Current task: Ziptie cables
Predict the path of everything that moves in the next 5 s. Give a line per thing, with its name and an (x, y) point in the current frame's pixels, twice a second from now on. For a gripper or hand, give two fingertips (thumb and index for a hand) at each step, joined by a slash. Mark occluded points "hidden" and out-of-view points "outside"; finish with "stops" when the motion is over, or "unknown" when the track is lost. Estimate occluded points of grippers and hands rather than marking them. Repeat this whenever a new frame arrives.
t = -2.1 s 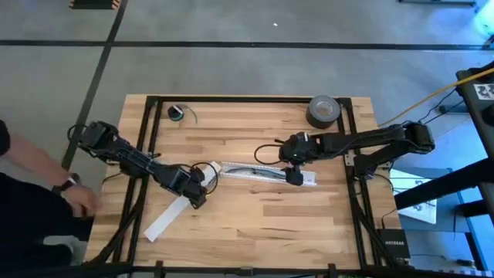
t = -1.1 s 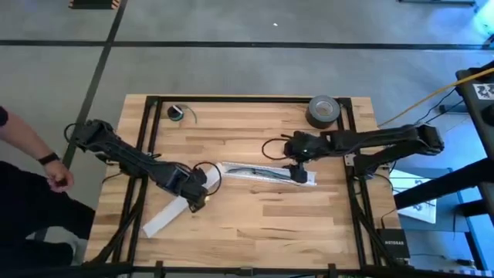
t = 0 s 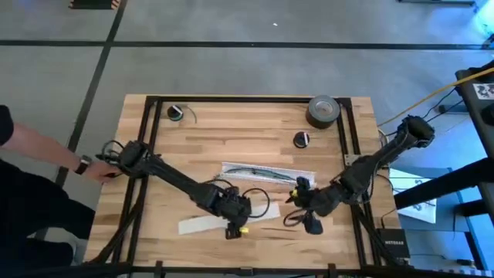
white plastic duct cover strip: (229, 219) (231, 222) (231, 222) (231, 222) (235, 222) (246, 223) (257, 224) (263, 225) (264, 224) (266, 222) (271, 211)
left gripper: (234, 223)/(232, 212) (236, 227)/(235, 215) (240, 230)/(240, 212) (221, 231)/(221, 214) (211, 232)/(211, 217) (212, 233)/(212, 220) (214, 235)/(214, 222) (214, 236)/(213, 224) (211, 239)/(211, 224) (213, 238)/(212, 223) (217, 229)/(216, 212)
right gripper: (293, 197)/(302, 212) (281, 211)/(288, 226) (274, 208)/(279, 225) (264, 211)/(268, 225) (258, 214)/(260, 226) (257, 216)/(259, 228) (256, 217)/(258, 230) (255, 219)/(257, 231) (252, 219)/(254, 232) (254, 216)/(256, 230) (261, 205)/(263, 219)
human hand: (113, 178)/(121, 173) (59, 215)/(73, 217) (71, 226)/(79, 222) outside outside outside outside outside outside outside outside

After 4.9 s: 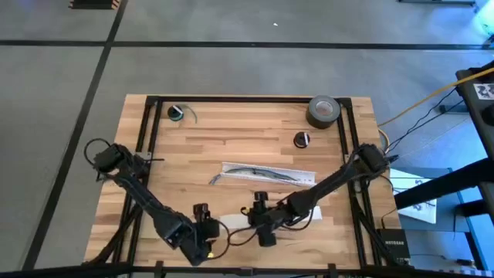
white plastic duct cover strip: (270, 218) (274, 184) (275, 188) stops
white slotted cable duct: (269, 174) (269, 174) (269, 174) (269, 174) (269, 174) (268, 172) (265, 170) (252, 168) (225, 164) (217, 168) (216, 169)
bundle of green and grey wires: (254, 174) (254, 174) (254, 174) (254, 174) (254, 174) (254, 170) (251, 169) (238, 169) (212, 170) (204, 175) (203, 176)
left gripper: (216, 236)/(215, 220) (218, 198)/(221, 181) (228, 181)/(231, 164) (232, 178)/(235, 163) (236, 175)/(239, 161) (236, 173)/(238, 161) (232, 173)/(234, 161) (222, 174)/(222, 162) (207, 176)/(202, 165) (201, 182)/(196, 171) (201, 183)/(195, 172)
right gripper: (259, 212)/(261, 225) (273, 178)/(272, 191) (277, 181)/(276, 194) (279, 181)/(278, 194) (281, 181)/(279, 195) (281, 181)/(279, 195) (281, 181)/(279, 195) (278, 181)/(276, 196) (268, 180)/(267, 197) (256, 176)/(256, 193) (250, 178)/(250, 192)

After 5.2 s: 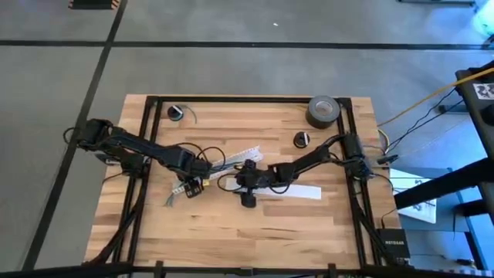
white plastic duct cover strip: (273, 188) (273, 188) (277, 184) (281, 181) (288, 173) (297, 163) (300, 156) (297, 154) stops
white slotted cable duct: (216, 169) (216, 169) (219, 169) (221, 169) (222, 170) (222, 171) (223, 177) (225, 186) stops
bundle of green and grey wires: (203, 176) (203, 176) (205, 177) (208, 177) (209, 178) (210, 178) (210, 183) (209, 189) stops
left gripper: (201, 183)/(195, 172) (201, 183)/(195, 172) (203, 183)/(198, 172) (206, 183)/(201, 172) (211, 183)/(207, 172) (217, 182)/(214, 172) (218, 187)/(217, 175) (216, 193)/(216, 181) stops
right gripper: (249, 179)/(248, 192) (249, 179)/(248, 192) (253, 176)/(252, 189) (257, 174)/(256, 186) (264, 168)/(263, 181) (271, 161)/(270, 175) (276, 157)/(275, 173) (279, 148)/(275, 162) (281, 132)/(274, 145) (279, 131)/(273, 142) (279, 130)/(272, 140)

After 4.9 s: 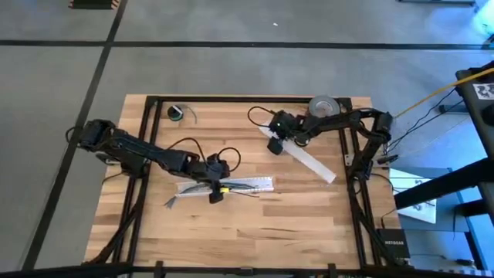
left gripper: (217, 192)/(216, 180) (217, 192)/(216, 180) (217, 192)/(216, 180) (217, 192)/(216, 180) (217, 192)/(216, 180) (217, 192)/(216, 180) (217, 192)/(216, 180) (220, 192)/(220, 179) (226, 192)/(226, 178) (231, 192)/(231, 177) (241, 192)/(242, 177)
right gripper: (279, 130)/(272, 140) (279, 130)/(273, 141) (281, 138)/(276, 149) (283, 145)/(278, 157) stops

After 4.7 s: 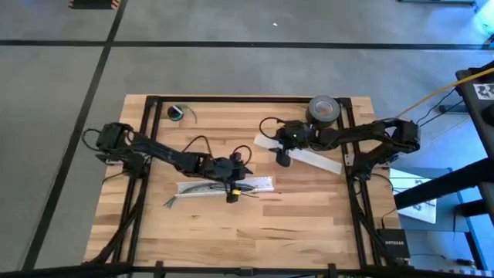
white plastic duct cover strip: (298, 154) (298, 154) (299, 157) (300, 160) (300, 165) (296, 173) (297, 176) (297, 179) stops
white slotted cable duct: (225, 186) (225, 186) (221, 186) (216, 186) (211, 187) stops
bundle of green and grey wires: (210, 189) (210, 189) (206, 189) (201, 188) (197, 189) (192, 191) stops
left gripper: (233, 192)/(234, 177) (247, 192)/(247, 177) (246, 192)/(247, 178) (242, 192)/(243, 179) (238, 192)/(239, 179) stops
right gripper: (285, 144)/(281, 155) (285, 144)/(281, 155) (286, 147)/(282, 159) (287, 151)/(284, 163) (287, 157)/(285, 170) (283, 167)/(283, 179) (283, 170)/(283, 182) (283, 173)/(283, 185) (282, 174)/(282, 187) stops

